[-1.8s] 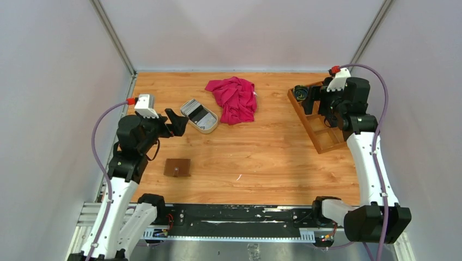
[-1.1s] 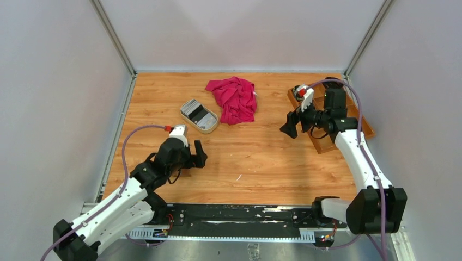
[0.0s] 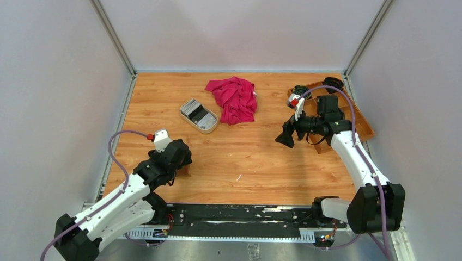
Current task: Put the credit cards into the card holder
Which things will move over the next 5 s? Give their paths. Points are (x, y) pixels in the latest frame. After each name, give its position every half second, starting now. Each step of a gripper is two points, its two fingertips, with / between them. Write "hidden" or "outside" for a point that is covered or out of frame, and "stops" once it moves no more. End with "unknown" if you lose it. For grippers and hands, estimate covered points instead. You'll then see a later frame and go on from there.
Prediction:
brown leather card holder: (178, 167) (181, 167) (195, 164) (206, 164) (213, 164) (215, 164) (215, 164) (216, 164) (219, 164) (230, 167) (233, 170)
robot's left gripper: (167, 161)/(185, 154) (160, 170)/(173, 159) (183, 165)/(186, 161) (195, 167)/(198, 164) (202, 172)/(206, 169) (204, 173)/(212, 170) (196, 165)/(213, 166) (198, 161)/(214, 165) (208, 163)/(217, 166) (219, 166)/(224, 167) (224, 169)/(229, 170)
robot's right gripper: (275, 139)/(285, 125) (276, 140)/(285, 125) (276, 140)/(285, 125) (276, 140)/(285, 125) (268, 147)/(275, 132) (262, 156)/(267, 141) (263, 157)/(267, 142) (263, 158)/(267, 143) (264, 158)/(267, 143) (260, 162)/(263, 146) (246, 166)/(252, 161)

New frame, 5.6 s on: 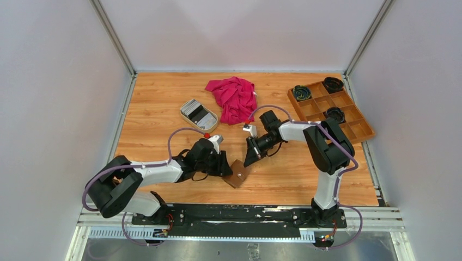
brown leather card holder: (236, 174) (241, 173) (247, 172) (248, 173) (249, 174) (250, 175) (251, 176) (252, 177) (250, 176) stops
robot's left gripper: (225, 171)/(232, 172) (217, 168)/(231, 173) (215, 159)/(228, 168) (221, 163)/(232, 175) (236, 166)/(244, 180) (252, 173)/(254, 176) (254, 173)/(256, 176) (255, 173)/(255, 174) (251, 175)/(251, 175) (249, 169)/(249, 169) (250, 168)/(251, 168)
robot's right gripper: (244, 165)/(244, 165) (247, 164)/(247, 164) (253, 165)/(253, 165) (255, 167)/(255, 167) (256, 168)/(256, 168) (256, 168)/(256, 168) (257, 168)/(257, 168) (257, 168)/(257, 168) (262, 170)/(258, 158) (267, 175)/(261, 159) (264, 179)/(258, 164)

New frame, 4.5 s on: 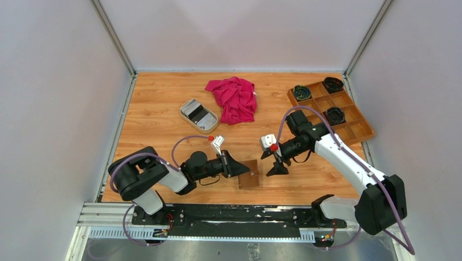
brown leather card holder: (248, 174) (249, 175) (249, 175) (248, 174) (245, 173) (244, 173) (242, 172) (240, 173) (237, 173) (235, 175) (236, 179)
robot's left gripper: (249, 169)/(249, 169) (250, 168)/(251, 168) (250, 168)/(251, 168) (247, 167)/(247, 167) (243, 165)/(244, 165) (241, 165)/(242, 165) (242, 164)/(242, 164) (240, 167)/(240, 167) (237, 168)/(238, 168) (236, 170)/(237, 171) (238, 177)/(238, 178)
robot's right gripper: (267, 175)/(261, 160) (264, 179)/(258, 164) (260, 181)/(254, 167) (251, 174)/(249, 169) (247, 172)/(246, 167) (248, 170)/(247, 168) (257, 170)/(256, 166) (263, 171)/(260, 159) (261, 170)/(258, 156) (259, 171)/(255, 155) (255, 169)/(251, 156)

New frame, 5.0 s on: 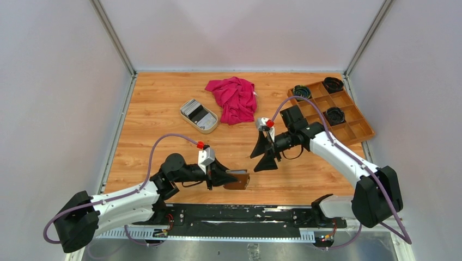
brown leather card holder: (236, 180) (237, 180) (237, 181) (237, 181) (239, 182) (240, 182) (243, 180) (252, 162) (253, 155) stops
robot's left gripper: (238, 177)/(238, 178) (237, 178)/(237, 179) (239, 179)/(239, 180) (239, 180)/(239, 181) (240, 181)/(240, 182) (242, 181)/(242, 182) (240, 166)/(243, 182) (219, 151)/(229, 162) (229, 154)/(239, 155) (244, 153)/(256, 150) (248, 154)/(260, 151)
robot's right gripper: (254, 170)/(250, 158) (251, 174)/(248, 164) (250, 178)/(247, 169) (252, 178)/(248, 169) (251, 177)/(248, 171) (249, 177)/(249, 176) (250, 174)/(250, 174) (261, 155)/(261, 155) (261, 150)/(261, 150) stops

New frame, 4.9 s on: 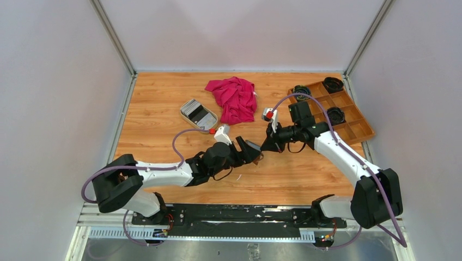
brown leather card holder: (253, 152) (253, 151) (255, 154) (253, 156) (253, 157) (255, 162) (258, 160) (257, 155) (252, 158) (250, 161) (249, 162)
robot's left gripper: (247, 155)/(259, 151) (247, 153)/(257, 150) (240, 153)/(245, 152) (241, 158)/(244, 159) (240, 161)/(244, 162) (244, 167)/(244, 167) (249, 171)/(249, 171) (243, 163)/(243, 163) (239, 164)/(240, 164) (229, 156)/(233, 157) (216, 150)/(225, 154)
robot's right gripper: (261, 148)/(261, 148) (260, 148)/(260, 148) (263, 151)/(263, 151) (262, 155)/(262, 155) (262, 156)/(262, 156) (264, 154)/(264, 154) (266, 147)/(266, 147) (261, 137)/(261, 137) (263, 139)/(264, 139) (269, 152)/(269, 151) (268, 149)/(272, 142)

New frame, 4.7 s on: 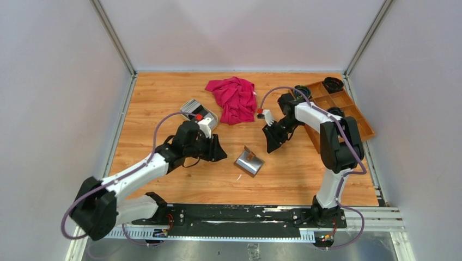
robot's left gripper: (221, 154)/(227, 155) (212, 150)/(225, 154) (220, 154)/(226, 155) (230, 163)/(234, 163) (230, 162)/(235, 162) (232, 163)/(236, 163) (235, 161)/(240, 163) (245, 156)/(250, 156) (249, 150)/(253, 151) (234, 149)/(239, 150) (232, 151)/(238, 152)
robot's right gripper: (268, 152)/(270, 149) (270, 143)/(274, 134) (263, 152)/(263, 141) (253, 168)/(255, 149) (253, 164)/(256, 153) (258, 152)/(258, 152) (258, 153)/(258, 153) (263, 151)/(263, 151) (262, 147)/(262, 147) (264, 151)/(264, 151) (269, 151)/(269, 151)

